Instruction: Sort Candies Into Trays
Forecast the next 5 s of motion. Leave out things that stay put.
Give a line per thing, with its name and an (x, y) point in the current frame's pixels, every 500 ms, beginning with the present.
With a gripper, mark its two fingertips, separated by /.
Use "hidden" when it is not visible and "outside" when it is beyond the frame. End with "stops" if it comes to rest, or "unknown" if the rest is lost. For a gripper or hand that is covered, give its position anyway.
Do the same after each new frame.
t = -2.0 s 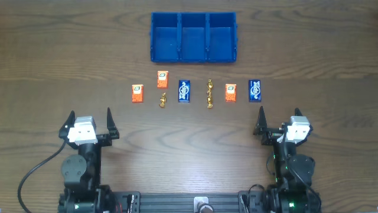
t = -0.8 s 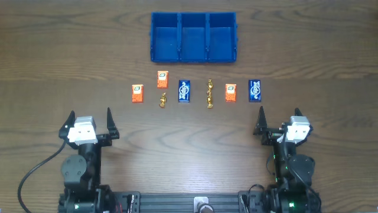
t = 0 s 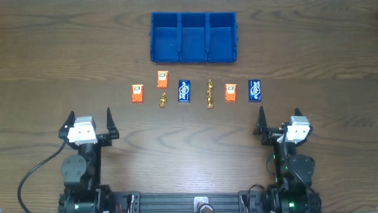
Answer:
robot's left gripper: (74, 110)/(108, 108) (78, 111)/(111, 109) (85, 74)/(120, 75) (119, 86)/(145, 84) (127, 94)/(150, 93) (130, 92)/(150, 93) (135, 91)/(146, 92) (136, 82)/(144, 82) (150, 11)/(160, 11) (162, 29)/(171, 29) (153, 28)/(179, 29)

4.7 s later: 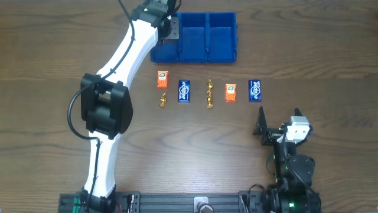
orange Tic Tac box: (162, 79) (162, 79) (162, 79) hidden hidden hidden hidden hidden hidden hidden (165, 44)
robot's left gripper: (162, 29)/(171, 29) (152, 29)/(178, 29) (148, 58)/(175, 59) (152, 77)/(175, 77) (152, 80)/(173, 80) (159, 80)/(167, 80) (161, 39)/(171, 39) (156, 27)/(165, 26) (159, 29)/(168, 29) (152, 29)/(178, 30) (187, 28)/(217, 32)

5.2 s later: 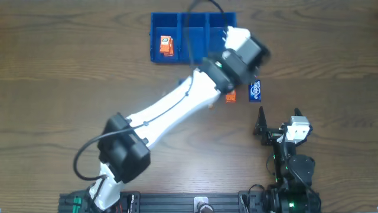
orange Tic Tac box: (230, 93) (230, 93) hidden hidden hidden hidden hidden (166, 43) stops
robot's left gripper: (218, 56)/(248, 61) (220, 88)/(244, 89) (220, 90)/(242, 91) (221, 91)/(242, 93) (224, 92)/(240, 95) (230, 89)/(238, 90) (201, 28)/(212, 29) (155, 12)/(165, 11) (161, 28)/(170, 28) (154, 25)/(174, 25) outside

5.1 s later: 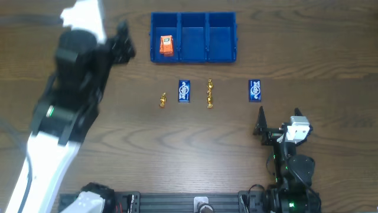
robot's left gripper: (96, 19)/(127, 16) (66, 99)/(97, 94) (85, 108)/(116, 107) stops
robot's right gripper: (264, 105)/(296, 107) (264, 105)/(296, 107) (264, 105)/(296, 107) (264, 105)/(296, 107) (265, 105)/(297, 107) (269, 100)/(304, 102) (259, 67)/(292, 67) (245, 83)/(271, 84) (244, 86)/(270, 87) (246, 88)/(265, 89) (252, 87)/(259, 87)

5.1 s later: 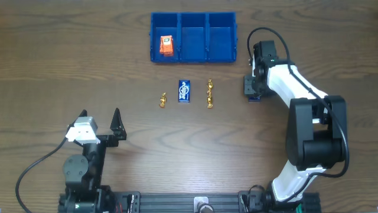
blue Eclipse mint tin: (254, 91) hidden hidden hidden (194, 46) (194, 46) hidden (194, 47) (194, 47) hidden hidden
robot's right gripper: (251, 87)/(259, 87) (219, 20)/(230, 19) (196, 14)/(205, 14) (193, 23)/(201, 23) (188, 24)/(197, 24) (181, 23)/(208, 23) (183, 38)/(212, 37) (173, 80)/(200, 78) (173, 90)/(197, 89) (178, 89)/(190, 89) (180, 88)/(188, 88)

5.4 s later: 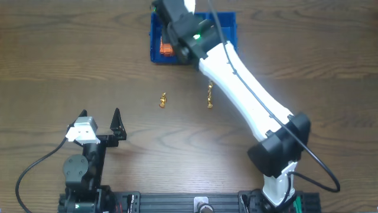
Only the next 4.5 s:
robot's right gripper: (174, 19)/(185, 20) (186, 17)/(196, 17) (193, 22)/(202, 23) (187, 21)/(207, 22) (183, 25)/(210, 25) (154, 67)/(184, 62) (149, 96)/(175, 93) (152, 94)/(178, 94) (156, 94)/(175, 94) (157, 94)/(173, 94)

